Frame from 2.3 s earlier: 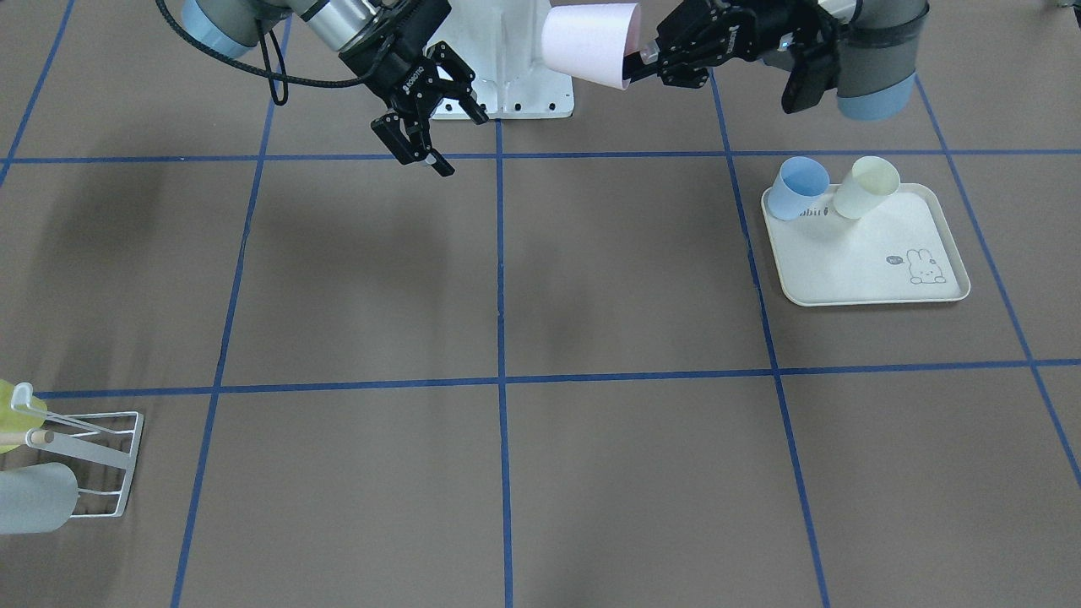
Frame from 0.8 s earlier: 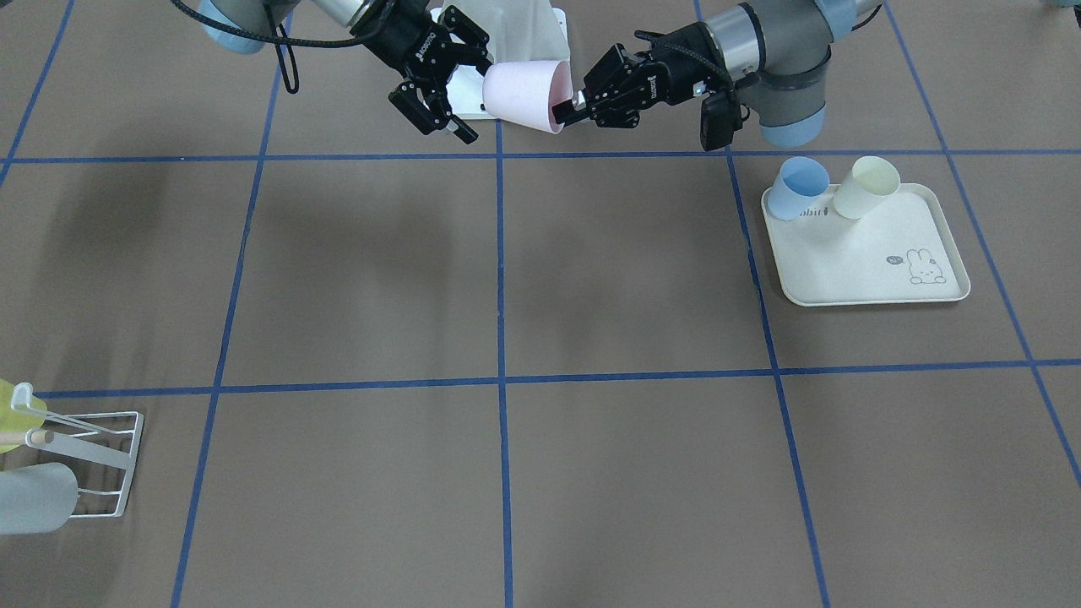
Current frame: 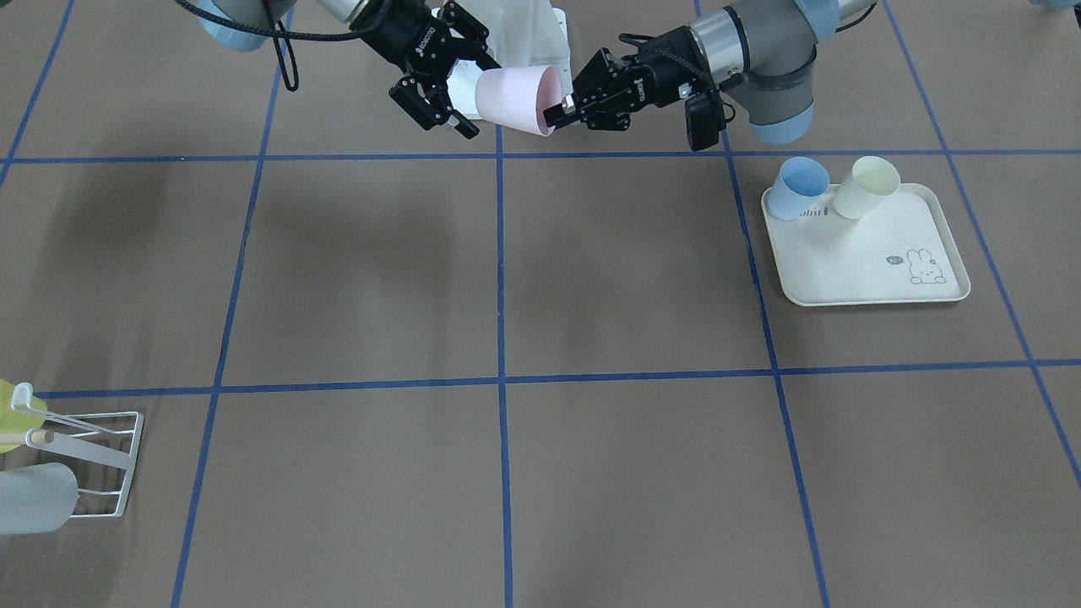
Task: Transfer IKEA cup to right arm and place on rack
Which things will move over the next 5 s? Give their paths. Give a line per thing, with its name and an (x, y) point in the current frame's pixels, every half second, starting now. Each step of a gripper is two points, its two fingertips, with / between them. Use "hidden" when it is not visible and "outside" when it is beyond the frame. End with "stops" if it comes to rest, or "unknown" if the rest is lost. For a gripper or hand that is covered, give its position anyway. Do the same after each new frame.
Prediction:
robot's left gripper: (547, 123)/(546, 122) (541, 121)/(541, 120) (540, 121)/(540, 120) (540, 121)/(539, 120) (539, 121)/(539, 120) (539, 121)/(539, 120) (537, 118)/(537, 118) (534, 116)/(534, 116) (534, 116)/(533, 115) (533, 114)/(533, 112) (550, 124)/(533, 80)
robot's right gripper: (504, 82)/(477, 133) (503, 83)/(477, 134) (503, 80)/(477, 131) (504, 79)/(479, 129) (505, 82)/(482, 127) (505, 77)/(482, 123) (505, 75)/(482, 121) (506, 76)/(482, 121) (510, 75)/(490, 113) stops

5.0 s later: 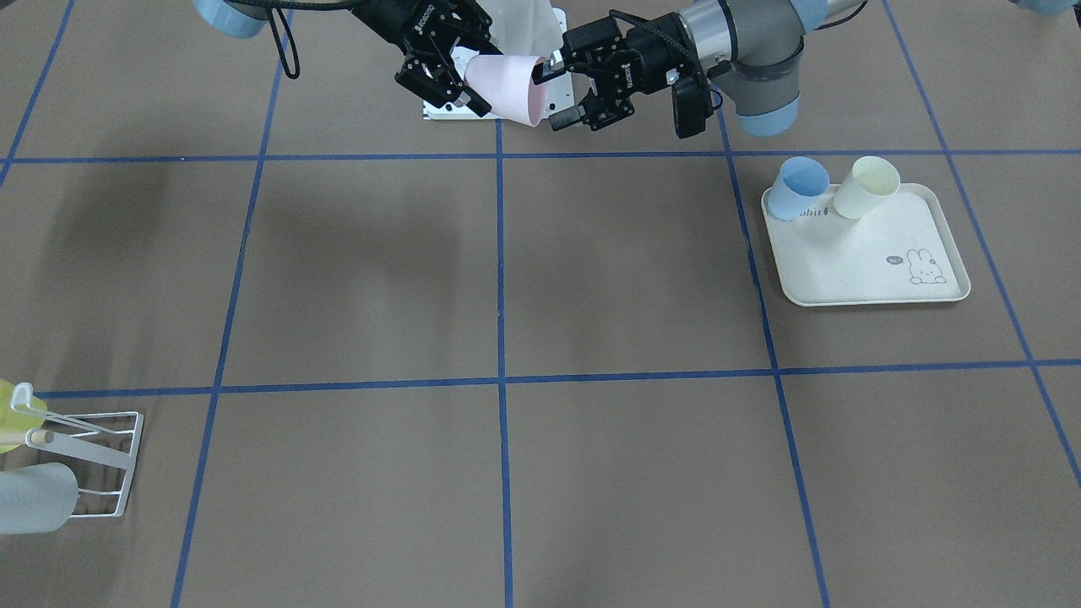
pink cup: (508, 86) (504, 80) (419, 119) (322, 164) (228, 208) hidden hidden hidden hidden hidden hidden
robot's left gripper: (548, 123)/(532, 82) (569, 139)/(552, 92) (648, 165)/(627, 117) (748, 177)/(722, 128) (777, 177)/(749, 127) stops
robot's right gripper: (508, 72)/(489, 110) (505, 66)/(486, 104) (478, 84)/(455, 123) (375, 132)/(337, 171) (236, 185)/(189, 222) (42, 229)/outside outside outside outside outside outside

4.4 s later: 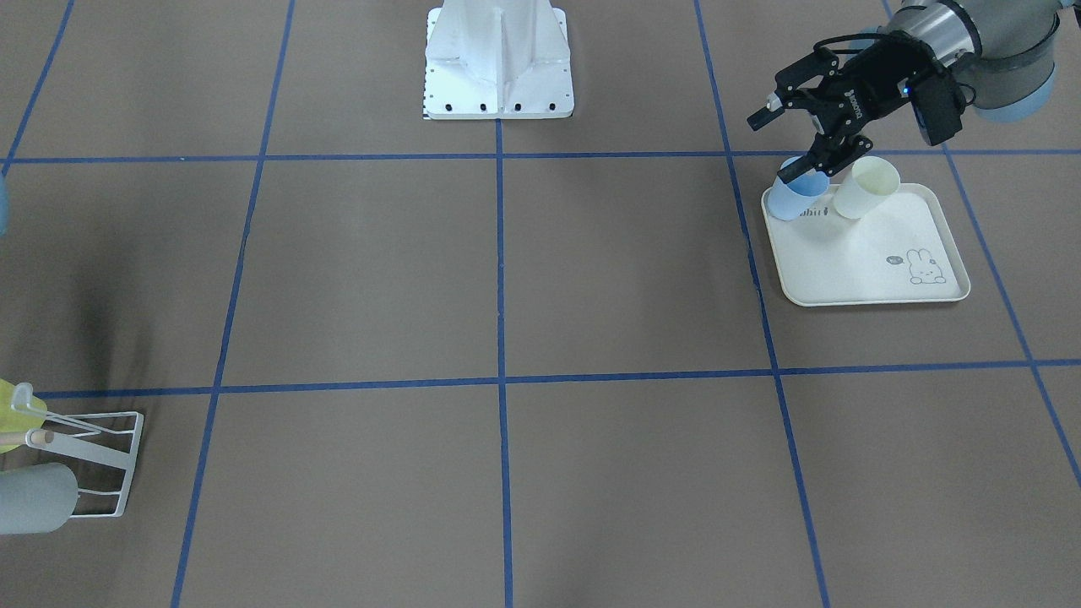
robot's left gripper: (779, 178)/(750, 128) (779, 177)/(750, 128) (779, 177)/(750, 127) (778, 177)/(750, 127) (778, 177)/(750, 127) (776, 177)/(748, 127) (776, 177)/(748, 127) (783, 179)/(754, 129) (879, 191)/(837, 147) (970, 182)/(915, 151) (976, 186)/(921, 163)
robot's right gripper: outside outside outside outside outside outside outside outside outside (120, 276)/(58, 332) (240, 227)/(185, 277)

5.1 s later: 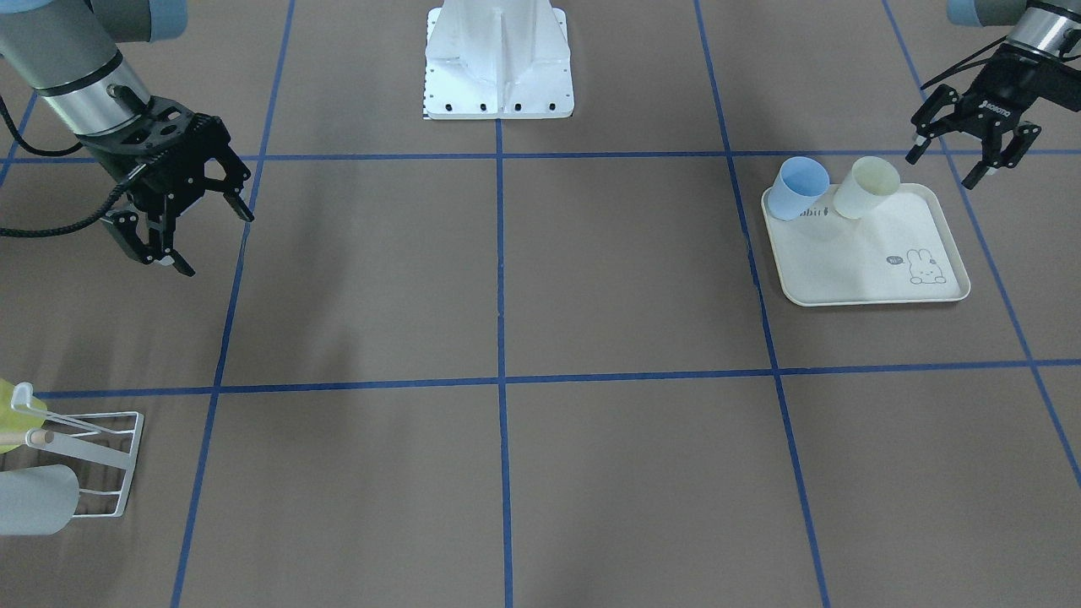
cream cup: (865, 187) (865, 187) (864, 189) (859, 187) (833, 165) (807, 143) (778, 121) (705, 103) (633, 86) (580, 75) (544, 69)
robot's left gripper: (964, 187)/(911, 164) (925, 194)/(877, 176) (912, 200)/(882, 189) (895, 196)/(894, 195) (898, 191)/(897, 191) (879, 178)/(878, 177) (812, 132)/(811, 131) (742, 109)/(742, 108) (666, 96)/(665, 95) (604, 99)/(604, 97) (571, 91)/(570, 89)
robot's right gripper: (247, 223)/(193, 273) (253, 219)/(200, 269) (253, 218)/(200, 268) (254, 218)/(201, 268) (256, 217)/(204, 267) (280, 207)/(232, 258) (337, 178)/(297, 231) (403, 152)/(368, 204) (470, 118)/(442, 166) (505, 85)/(481, 134) (516, 74)/(494, 123)

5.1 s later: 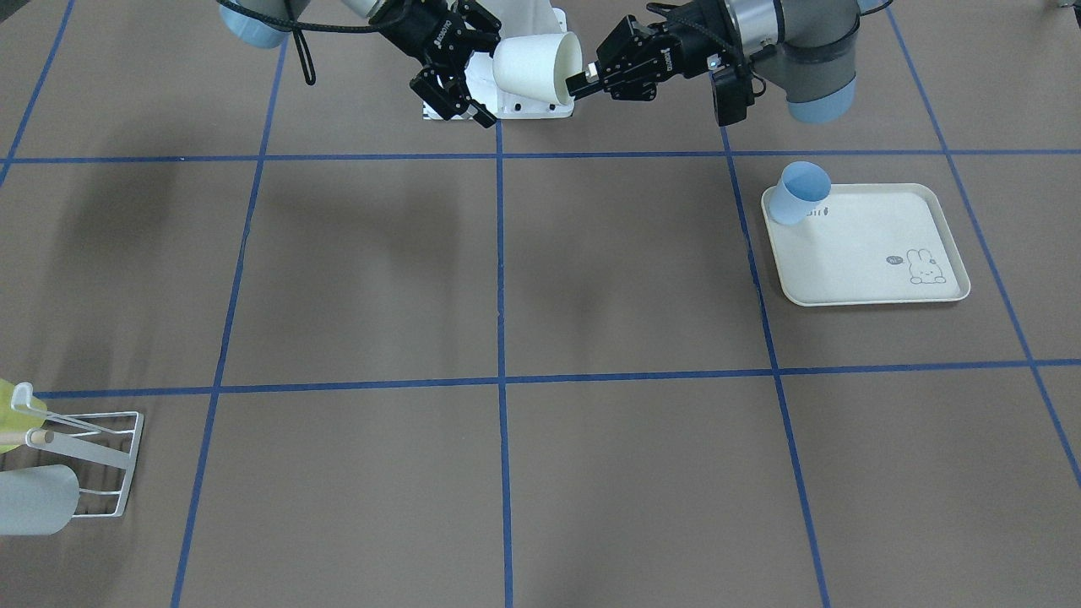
cream cup: (537, 68) (532, 74) (527, 79) (525, 80) (522, 81) (506, 97) (420, 148) (277, 209) (116, 260) (46, 301) (18, 334)
robot's left gripper: (569, 92)/(568, 91) (559, 103)/(558, 101) (557, 103)/(556, 102) (555, 102)/(554, 99) (571, 113)/(554, 78) (639, 153)/(614, 110) (731, 178)/(700, 135) (784, 190)/(748, 145) (791, 186)/(754, 140) (797, 180)/(761, 134) (799, 179)/(762, 133)
robot's right gripper: (517, 73)/(495, 122) (522, 65)/(500, 115) (523, 60)/(501, 110) (523, 67)/(507, 104) (521, 70)/(505, 106) (510, 75)/(493, 112) (432, 129)/(406, 168) (286, 188)/(247, 227) (109, 236)/(67, 275) outside outside

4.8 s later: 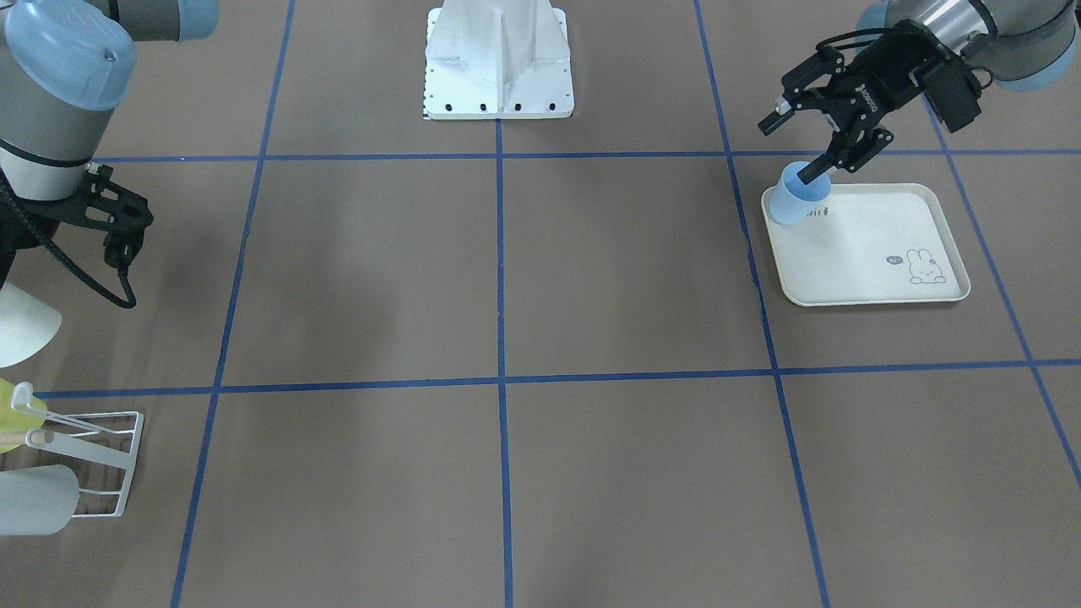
cream cup: (17, 324) (20, 351) (25, 373) (36, 383) (47, 392) (55, 400) stops
robot's left gripper: (799, 179)/(762, 133) (798, 178)/(762, 133) (798, 178)/(761, 133) (797, 178)/(760, 133) (796, 178)/(759, 133) (798, 179)/(762, 134) (852, 185)/(808, 146) (902, 190)/(850, 163) (860, 198)/(812, 177) (836, 200)/(793, 184) (822, 201)/(815, 199)
robot's right gripper: outside outside outside outside outside outside (83, 320)/(42, 375) (222, 281)/(166, 326) (309, 251)/(251, 292) (317, 245)/(260, 285) (319, 244)/(262, 284)

